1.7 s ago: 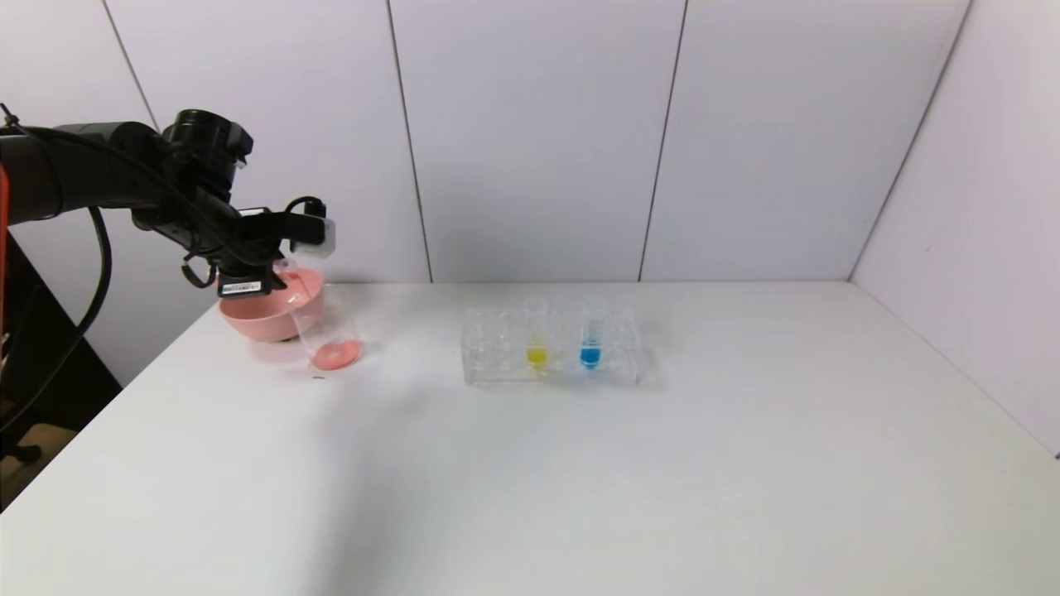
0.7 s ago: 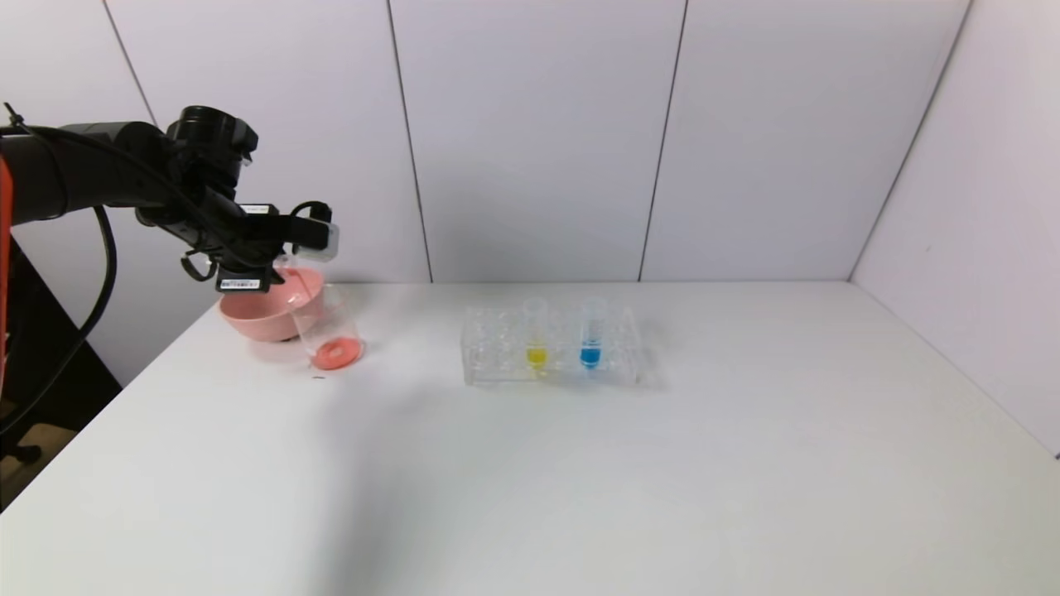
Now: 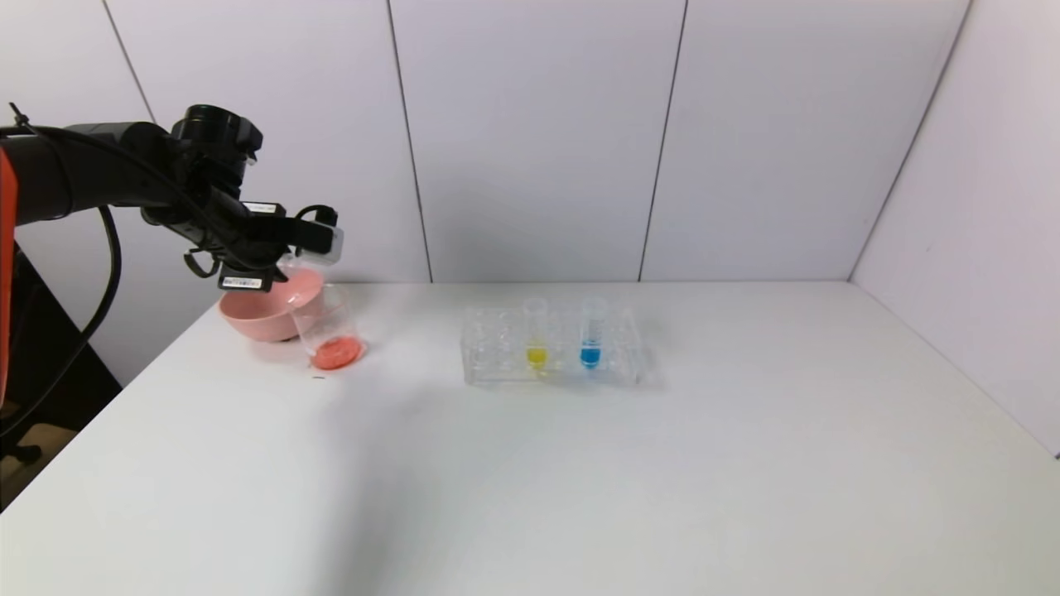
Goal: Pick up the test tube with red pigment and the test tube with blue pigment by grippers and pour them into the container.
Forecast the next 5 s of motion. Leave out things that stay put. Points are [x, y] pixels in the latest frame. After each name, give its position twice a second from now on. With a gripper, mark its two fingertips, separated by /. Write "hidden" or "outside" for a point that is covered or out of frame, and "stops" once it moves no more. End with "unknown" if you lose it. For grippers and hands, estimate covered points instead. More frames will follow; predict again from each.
test tube with red pigment: [273, 253] [273, 251] [272, 249] [271, 244] [266, 198] [255, 183] [243, 173] [248, 193] [258, 223] [260, 250] [270, 269]
robot's left gripper: [286, 259]/[284, 274] [285, 258]/[282, 274] [282, 258]/[279, 274] [281, 253]/[280, 268] [289, 215]/[299, 228] [273, 169]/[290, 174] [244, 139]/[262, 141] [244, 169]/[262, 170] [256, 203]/[272, 203] [259, 227]/[275, 227] [263, 234]/[278, 234]

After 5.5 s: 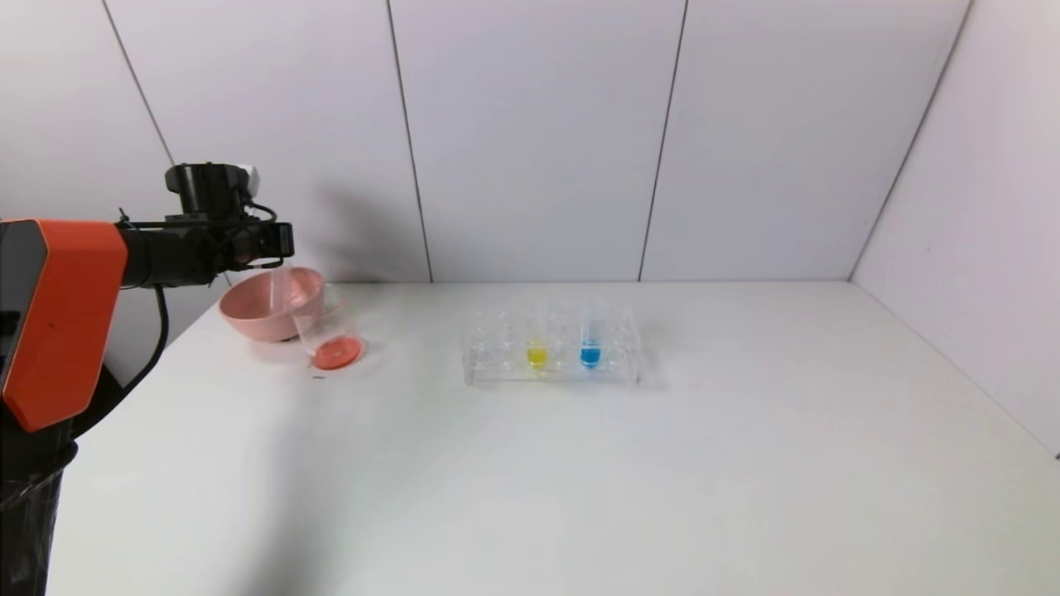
robot's left gripper: [254, 235]/[286, 234] [233, 226]/[297, 225] [225, 200]/[294, 196] [224, 170]/[299, 165] [216, 157]/[298, 152] [197, 179]/[286, 175] [186, 200]/[281, 198] [163, 227]/[263, 226] [170, 275]/[270, 279] [244, 297]/[335, 313] [340, 292]/[424, 318]

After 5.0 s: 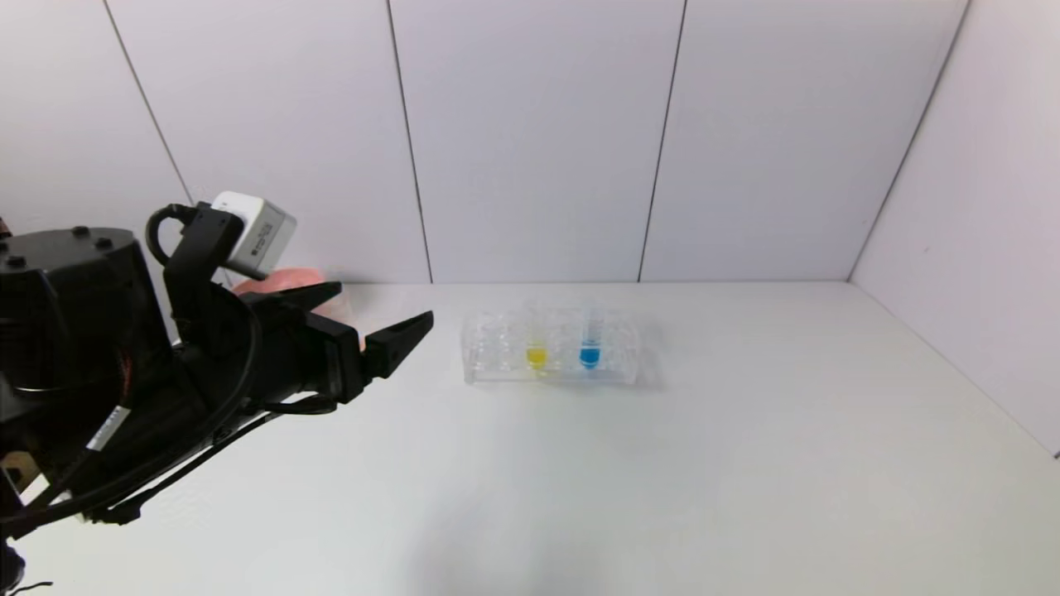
robot's left gripper: [340, 292]/[424, 318] [433, 302]/[513, 335] [490, 320]/[568, 354] [528, 328]/[605, 360] [543, 328]/[617, 353] [548, 323]/[620, 342] [551, 314]/[622, 329] [553, 311]/[622, 324] stops

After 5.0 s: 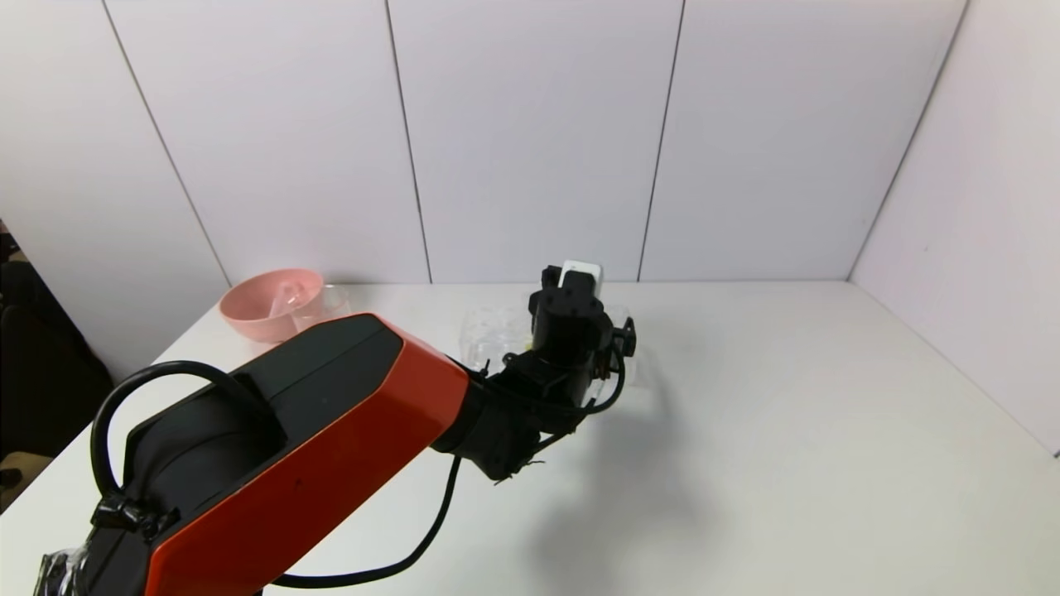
test tube with blue pigment: hidden hidden hidden hidden hidden hidden hidden hidden hidden [499, 215] [457, 216]
robot's left gripper: [554, 308]/[618, 319] [576, 312]/[596, 316] [577, 313]/[593, 315] [579, 310]/[594, 313] [582, 296]/[598, 299] [583, 281]/[599, 284] [585, 270]/[602, 273] [586, 259]/[604, 262] [572, 240]/[591, 243] [527, 203]/[546, 205] [437, 184]/[457, 186]

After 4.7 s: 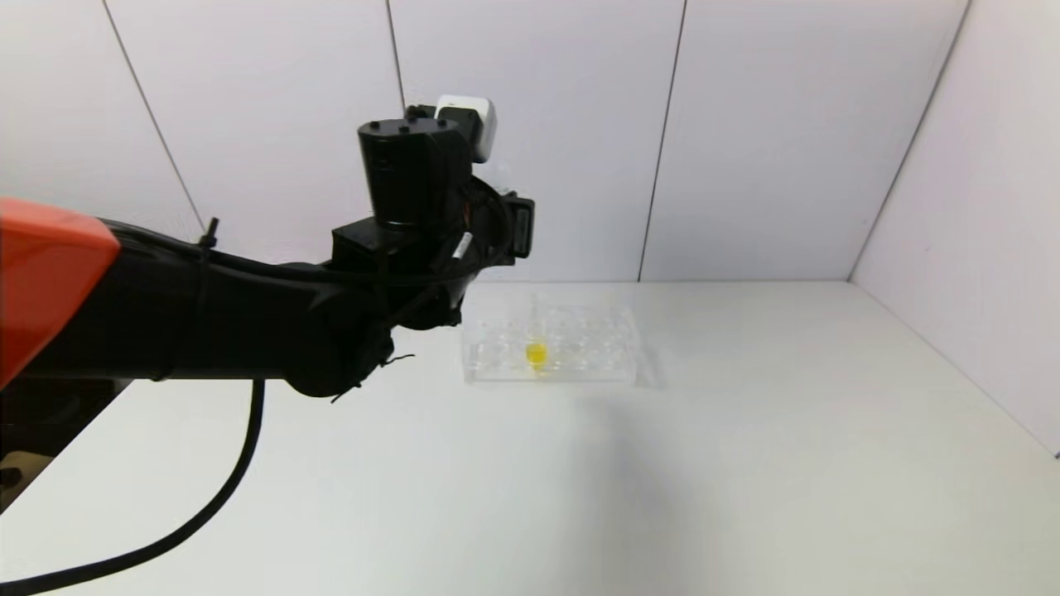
test tube with blue pigment: [499, 215] [421, 216] [344, 216] [274, 216] [230, 217] [221, 223] [212, 228] [217, 236] [217, 237] [223, 238] [230, 237]
robot's left gripper: [489, 193]/[508, 196] [395, 176]/[415, 177] [325, 185]/[345, 186] [259, 197]/[280, 197] [207, 201]/[228, 201] [197, 210]/[217, 209] [196, 213]/[216, 213] [201, 220]/[221, 220] [202, 220]/[221, 220] [205, 219]/[225, 219] [222, 219]/[239, 224]

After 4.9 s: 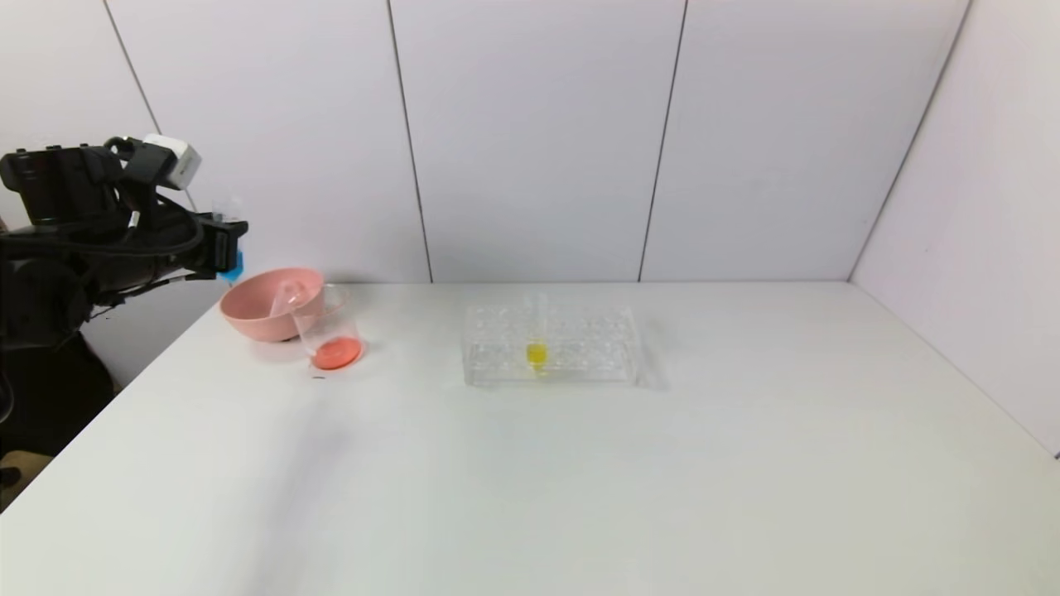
test tube with blue pigment: [229, 238] [241, 230] [253, 227] [260, 238] [264, 245] [261, 241] [239, 232] [222, 236] [229, 246] [236, 253] [238, 259]
robot's left gripper: [222, 220]/[239, 224] [239, 212]/[253, 218] [252, 207]/[263, 214] [258, 223]/[266, 231] [266, 231]/[274, 239] [259, 224]/[267, 233] [238, 212]/[243, 224] [222, 220]/[225, 234] [234, 230]/[237, 244] [240, 239]/[244, 253] [241, 248]/[244, 261]

